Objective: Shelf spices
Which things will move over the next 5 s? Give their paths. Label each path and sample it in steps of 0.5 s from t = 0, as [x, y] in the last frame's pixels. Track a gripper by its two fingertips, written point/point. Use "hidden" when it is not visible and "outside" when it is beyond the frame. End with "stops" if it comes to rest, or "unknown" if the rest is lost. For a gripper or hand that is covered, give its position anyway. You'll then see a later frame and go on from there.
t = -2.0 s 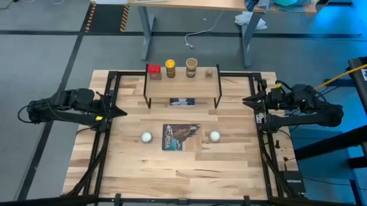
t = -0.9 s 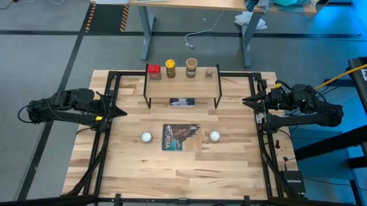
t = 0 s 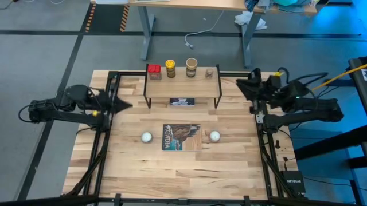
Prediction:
robot's left gripper: [136, 105]/[136, 105] [143, 97]/[143, 97] [143, 83]/[143, 83] [154, 73]/[155, 82] [138, 59]/[141, 70] [139, 67]/[142, 77] [139, 70]/[142, 80] [139, 72]/[142, 81] [140, 73]/[142, 83] [138, 76]/[141, 86] [137, 78]/[140, 87]
robot's right gripper: [235, 83]/[235, 80] [219, 81]/[219, 78] [218, 67]/[219, 64] [223, 55]/[225, 52] [221, 51]/[223, 49] [214, 42]/[215, 39] [212, 48]/[214, 46] [213, 38]/[219, 31] [213, 54]/[217, 46] [209, 71]/[213, 57] [207, 76]/[211, 63]

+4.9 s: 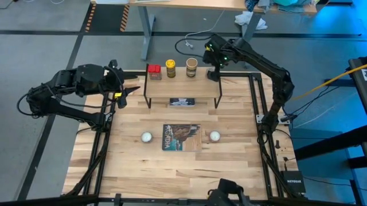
small clear spice jar: [209, 73] [209, 73] [209, 73] [209, 73] [209, 73] hidden hidden hidden [208, 62] [204, 71] [189, 100]
robot's right gripper: [208, 76]/[211, 63] [208, 76]/[212, 63] [209, 75]/[212, 64] [209, 74]/[211, 68] [209, 76]/[211, 71] [208, 78]/[209, 73] [207, 79]/[208, 73] [209, 75]/[211, 69] [208, 65]/[210, 59] [207, 74]/[208, 66] [193, 103]/[193, 95]

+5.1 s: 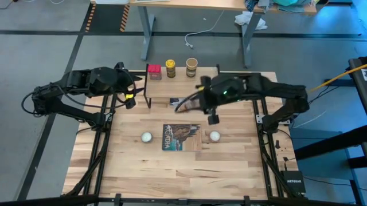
small clear spice jar: [185, 106] [182, 131] [180, 136] stops
robot's left gripper: [142, 79]/[145, 87] [143, 78]/[146, 87] [140, 83]/[142, 92] [133, 85]/[134, 95] stops
robot's right gripper: [191, 109]/[190, 101] [185, 125]/[183, 118] [182, 131]/[180, 125] [179, 133]/[177, 128] [180, 135]/[177, 129] [180, 136]/[178, 130] [180, 137]/[178, 132] [180, 138]/[177, 129] [175, 129]/[171, 118] [178, 86]/[177, 72] [188, 58]/[191, 46]

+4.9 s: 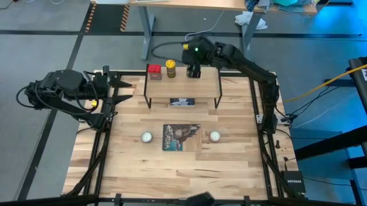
spice jar with tan lid: [192, 68] [192, 68] [192, 68] [192, 68] [192, 68] [192, 68] [192, 68] [192, 68] [192, 68] [189, 69] [187, 75]
robot's right gripper: [186, 62]/[188, 49] [189, 56]/[192, 44] [188, 60]/[190, 47] [189, 57]/[193, 41] [193, 63]/[195, 49] [193, 68]/[194, 55] [190, 69]/[192, 56] [188, 72]/[190, 59] [189, 73]/[191, 62] [189, 75]/[190, 65] [184, 79]/[184, 68]

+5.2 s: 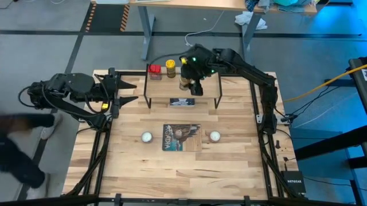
spice jar with tan lid: [186, 81] [187, 104] [182, 117] [181, 129] [181, 141] [188, 149] [187, 142] [186, 141] [186, 142] hidden hidden
robot's left gripper: [138, 87]/[139, 97] [144, 91]/[145, 100] [147, 92]/[148, 102] [147, 91]/[149, 101] [147, 91]/[149, 100] [151, 91]/[153, 100] [157, 97]/[159, 105] [155, 100]/[157, 109] stops
robot's right gripper: [184, 86]/[183, 75] [186, 113]/[184, 101] [183, 129]/[183, 118] [179, 128]/[181, 116] [176, 144]/[178, 131] [187, 157]/[191, 144] [186, 148]/[192, 136] [188, 144]/[193, 134] [188, 149]/[192, 138] [184, 145]/[188, 135] [182, 148]/[186, 136]

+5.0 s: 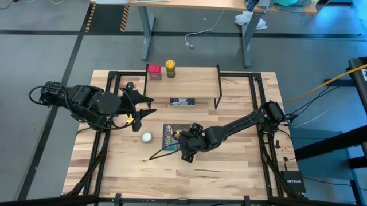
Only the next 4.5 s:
robot's left gripper: [154, 100]/[156, 109] [154, 100]/[156, 109] [154, 100]/[156, 109] [155, 100]/[157, 109] [155, 99]/[157, 109] [145, 92]/[150, 100] [150, 83]/[155, 90] [152, 73]/[156, 80] [151, 68]/[156, 75] [154, 65]/[158, 72]
robot's right gripper: [182, 148]/[186, 136] [181, 147]/[185, 136] [180, 146]/[184, 134] [177, 143]/[181, 131] [172, 130]/[173, 114] [179, 113]/[180, 97] [198, 98]/[202, 81] [201, 100]/[205, 83] [203, 108]/[204, 91] [204, 111]/[203, 94]

